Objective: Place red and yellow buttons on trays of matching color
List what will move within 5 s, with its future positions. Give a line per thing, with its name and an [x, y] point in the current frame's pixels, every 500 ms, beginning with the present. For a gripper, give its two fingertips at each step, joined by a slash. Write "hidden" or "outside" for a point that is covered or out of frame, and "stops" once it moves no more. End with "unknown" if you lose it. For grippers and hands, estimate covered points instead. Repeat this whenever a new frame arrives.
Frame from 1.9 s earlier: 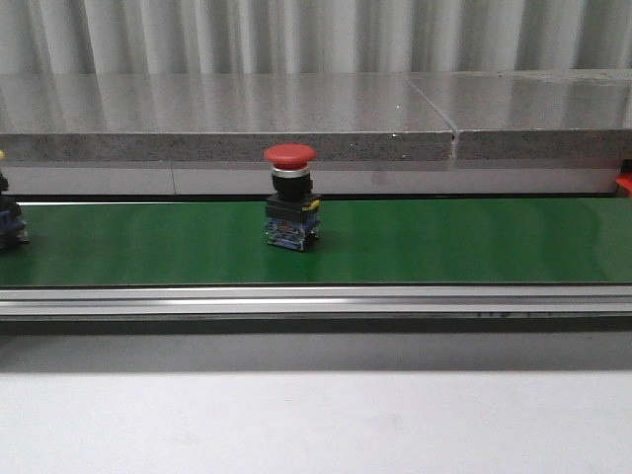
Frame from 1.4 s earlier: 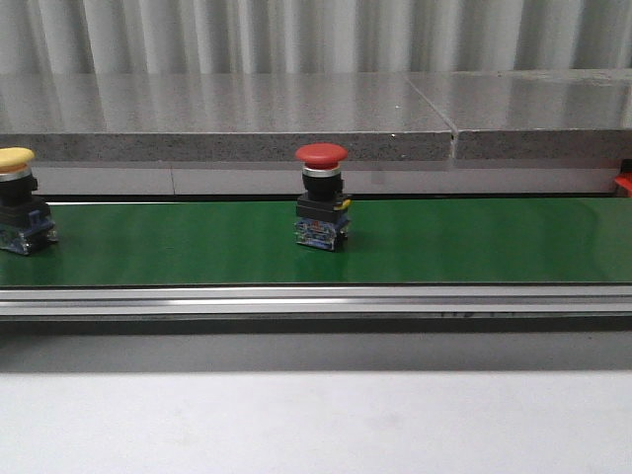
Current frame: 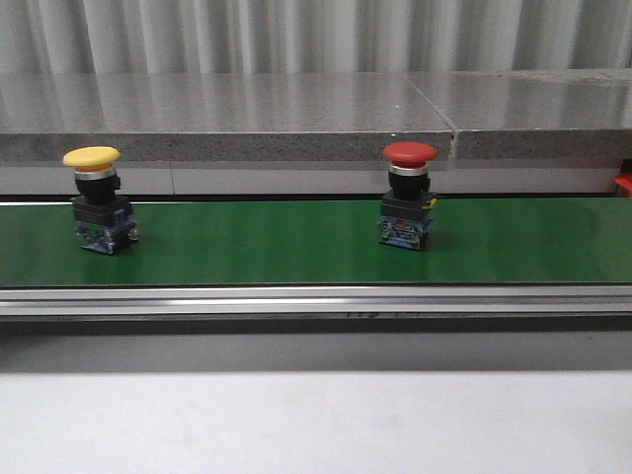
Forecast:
red mushroom push button: [408, 196] [437, 196] [469, 195] [556, 98] hidden hidden hidden hidden hidden hidden hidden
yellow mushroom push button: [102, 200] [131, 200] [163, 199] [196, 199] [225, 199] [256, 199] [286, 199] [315, 199] [346, 198] [377, 198] [411, 198]
robot's right gripper: outside [512, 184]/[583, 172] [460, 190]/[514, 180] [505, 128]/[538, 123] outside outside outside outside outside outside [597, 135]/outside

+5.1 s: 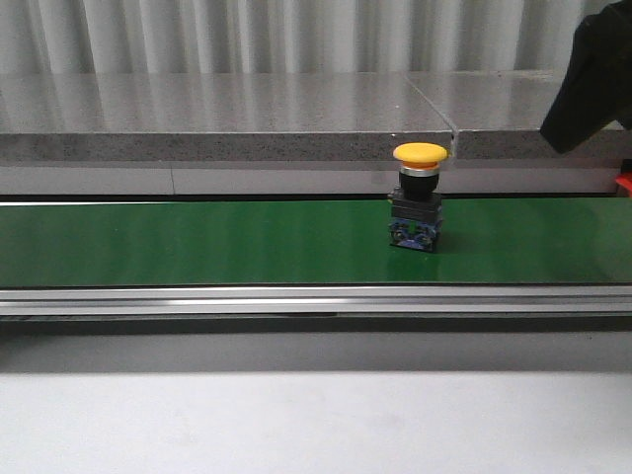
yellow mushroom push button: [418, 198] [449, 196] [474, 191] [491, 181] hidden hidden hidden hidden hidden hidden hidden
robot's right gripper: [581, 139]/outside [493, 175]/[540, 156] [476, 202]/[507, 189] [487, 182]/[518, 174] outside outside stops

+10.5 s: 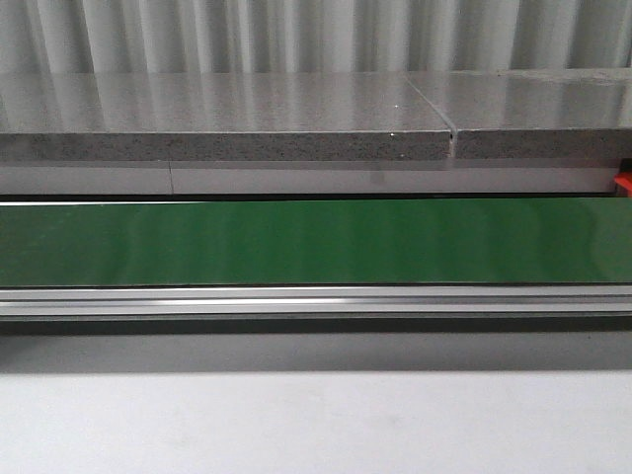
red mushroom push button: hidden hidden hidden hidden hidden hidden hidden hidden hidden [0, 200] [13, 199]

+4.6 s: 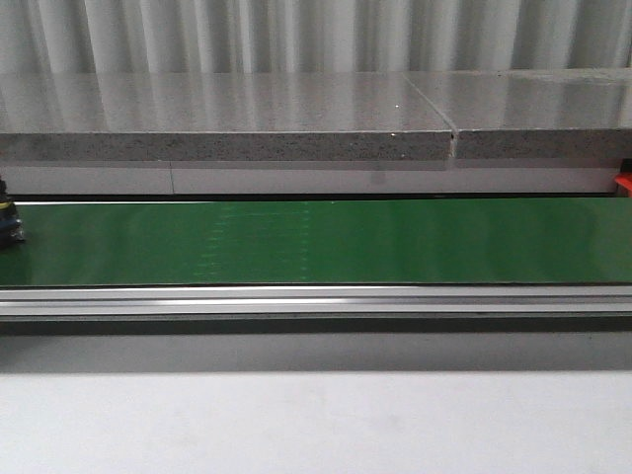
red mushroom push button: [0, 200] [16, 199] [46, 198] [77, 198] [107, 197] [136, 197] [164, 197] [193, 197] [222, 197] [251, 197] [278, 197]

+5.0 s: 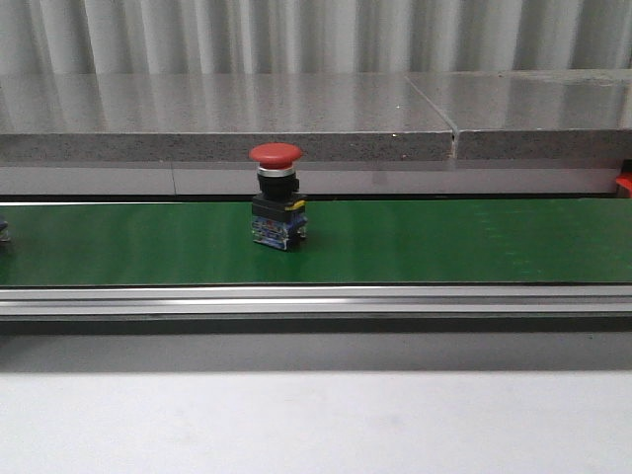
red mushroom push button: [278, 197] [307, 196] [336, 196] [364, 195] [397, 195] [428, 195] [457, 194] [487, 193] hidden hidden hidden
yellow mushroom push button: [0, 207] [12, 205] [25, 202] [51, 201] [84, 201] [114, 201] [145, 200] [179, 200] [208, 200] [237, 200] [260, 199]
robot's right gripper: outside outside outside outside outside [537, 158]/[608, 148] [478, 169]/[543, 159] [475, 189]/[510, 184] [568, 80]/[604, 79] outside outside

